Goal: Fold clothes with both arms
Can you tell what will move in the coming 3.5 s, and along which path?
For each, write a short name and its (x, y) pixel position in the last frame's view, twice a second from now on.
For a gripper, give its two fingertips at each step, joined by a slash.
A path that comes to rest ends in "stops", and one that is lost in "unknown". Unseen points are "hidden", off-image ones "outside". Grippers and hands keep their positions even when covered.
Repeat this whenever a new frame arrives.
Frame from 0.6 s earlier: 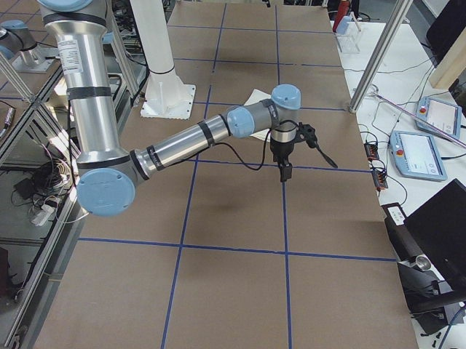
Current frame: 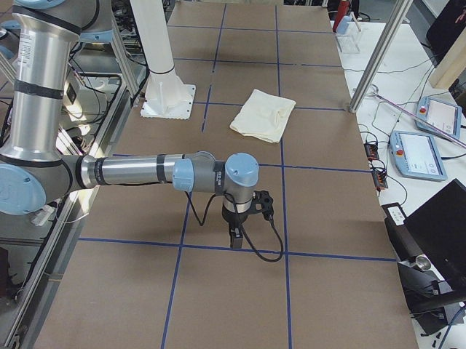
robot's right gripper: (231, 220)/(235, 244) (226, 223)/(226, 248) (227, 220)/(227, 246) stops

